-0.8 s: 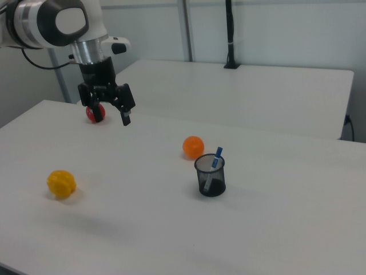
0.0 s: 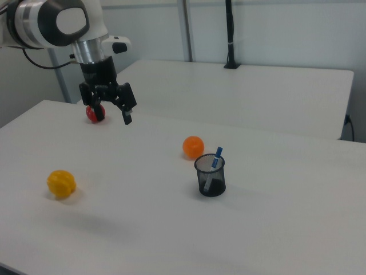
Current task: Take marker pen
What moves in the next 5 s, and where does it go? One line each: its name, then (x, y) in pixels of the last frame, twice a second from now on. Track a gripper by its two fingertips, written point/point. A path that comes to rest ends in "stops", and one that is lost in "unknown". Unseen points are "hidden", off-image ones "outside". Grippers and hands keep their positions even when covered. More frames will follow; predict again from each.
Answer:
blue and white marker pen: (213, 169) (213, 169) (213, 169) (213, 169) (213, 169) (213, 169) (214, 170) (216, 153) (198, 143) (161, 146) (141, 154)
gripper: (128, 123)/(103, 120) (157, 121)/(134, 116) (197, 133)/(177, 124) (226, 149)/(207, 140) (228, 156)/(213, 149) (226, 153)/(218, 150) (224, 154)/(220, 152) (225, 142)/(221, 140) (220, 103)/(215, 102) (173, 116)/(169, 115) (140, 141)/(136, 140)

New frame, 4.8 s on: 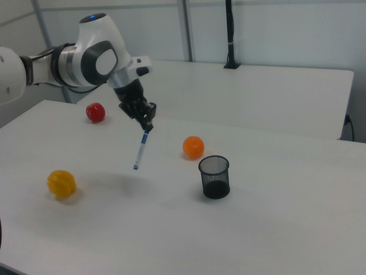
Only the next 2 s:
blue and white marker pen: (142, 147) (140, 161) (138, 174) (136, 182) (133, 181)
gripper: (152, 129)/(148, 128) (139, 152)/(135, 152) (140, 157)/(135, 156) (146, 151)/(126, 149) (131, 131)/(109, 129)

